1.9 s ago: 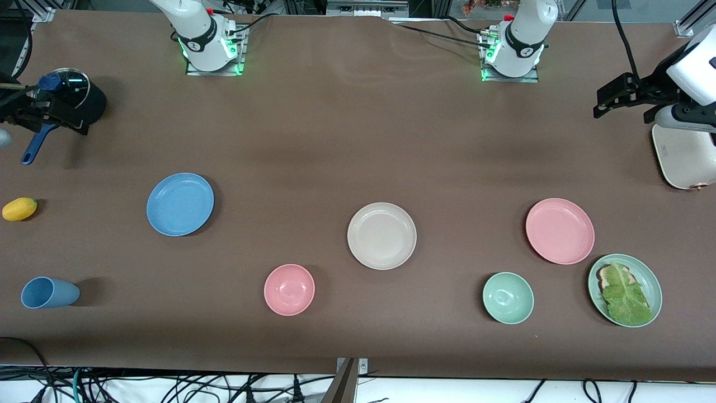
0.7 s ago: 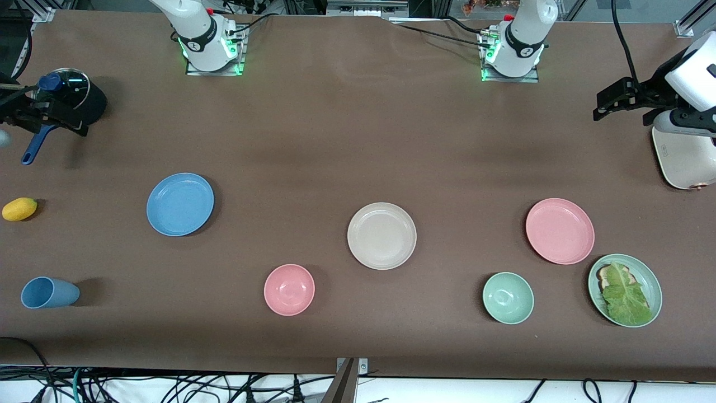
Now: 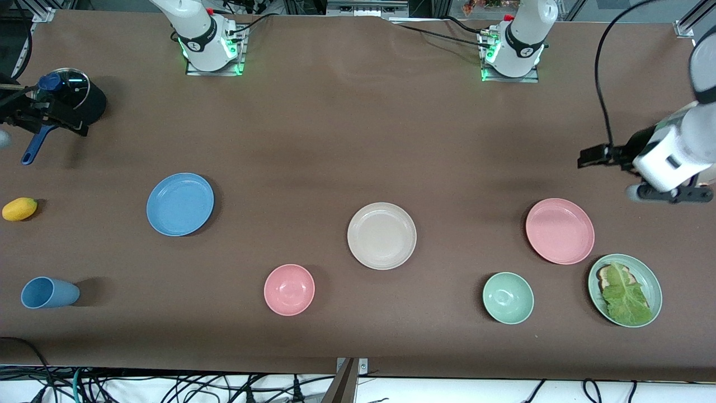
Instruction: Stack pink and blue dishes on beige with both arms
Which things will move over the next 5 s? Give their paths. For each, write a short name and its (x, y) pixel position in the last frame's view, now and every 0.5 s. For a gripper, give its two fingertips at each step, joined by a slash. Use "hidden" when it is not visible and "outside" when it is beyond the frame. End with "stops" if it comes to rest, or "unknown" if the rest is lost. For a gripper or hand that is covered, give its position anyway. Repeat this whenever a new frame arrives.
robot's left gripper: (580, 163)/(620, 166) (557, 187)/(593, 188) (570, 208)/(600, 209) (580, 217)/(605, 222) (583, 214)/(606, 221) (580, 220)/(598, 224) (583, 221)/(599, 224) (578, 227)/(593, 227) (575, 229)/(590, 230) (574, 230)/(582, 230) (576, 231)/(577, 231)

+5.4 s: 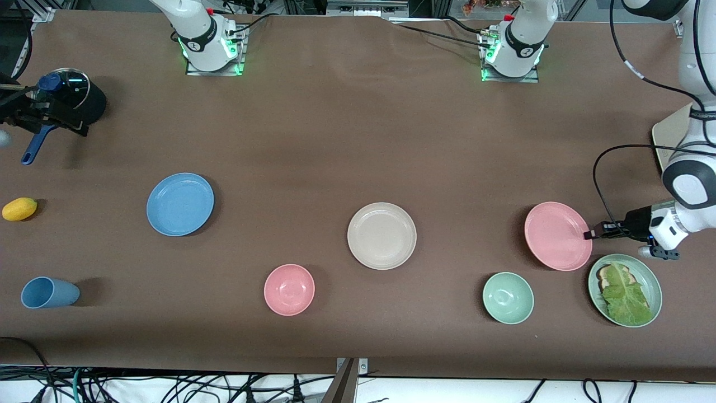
pink plate: (558, 236) (560, 224) (506, 224) (457, 229) (413, 241) (400, 238) (386, 235) stops
robot's left gripper: (586, 236)/(586, 237) (594, 223)/(595, 223) (547, 218)/(548, 218) (493, 230)/(495, 230) (447, 233)/(449, 233) (426, 231)/(428, 231) (414, 228)/(416, 228) (415, 228)/(416, 228) (415, 227)/(417, 227) (417, 231)/(428, 231) (420, 231)/(448, 229)

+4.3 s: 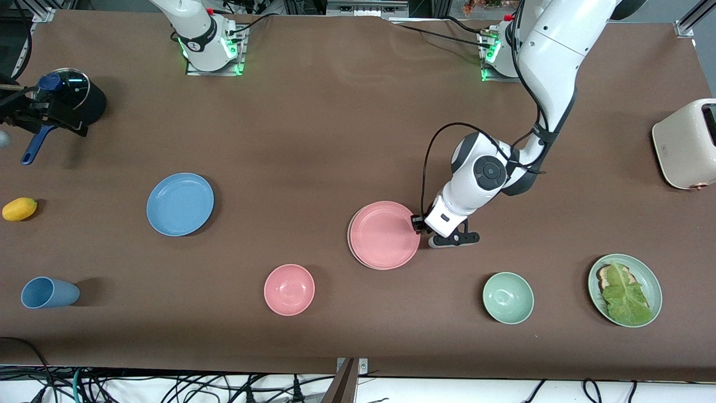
blue plate: (180, 204) (180, 204) (180, 204) (180, 204) (180, 204) (180, 204) (180, 208) (192, 211) (225, 212) (288, 221) (342, 227)
robot's left gripper: (417, 230)/(425, 230) (416, 233)/(438, 232) (441, 220)/(473, 220) (512, 204)/(549, 209) (579, 191)/(618, 198) (598, 179)/(639, 185) (613, 152)/(658, 159) (606, 134)/(650, 142) (605, 115)/(651, 123) (602, 116)/(647, 124) (602, 121)/(647, 130)
robot's right gripper: (41, 130)/(83, 133) (40, 130)/(82, 133) (59, 147)/(97, 151) (96, 182)/(127, 188) (122, 196)/(144, 200) (142, 204)/(155, 206) (152, 205)/(154, 206) (156, 205)/(157, 205) (186, 209)/(187, 209) (254, 217)/(255, 217) (315, 217)/(316, 217)

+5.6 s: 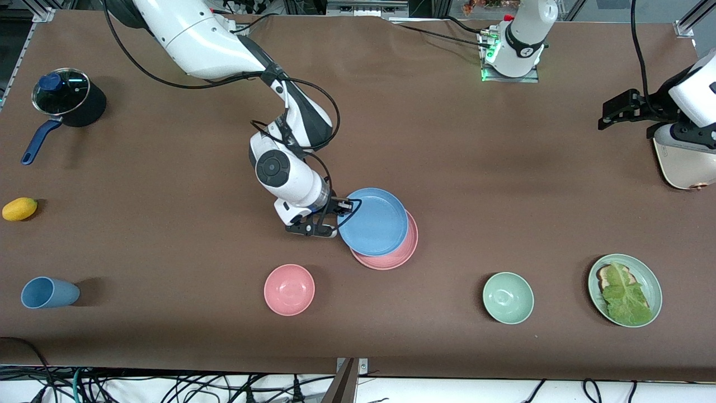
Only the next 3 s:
blue plate: (373, 222) (379, 234) stops
robot's right gripper: (340, 215)/(341, 215) (346, 226)/(348, 226) (337, 229)/(352, 230) (278, 229)/(310, 231) (163, 204)/(202, 207) (82, 155)/(124, 160) (78, 132)/(120, 138)

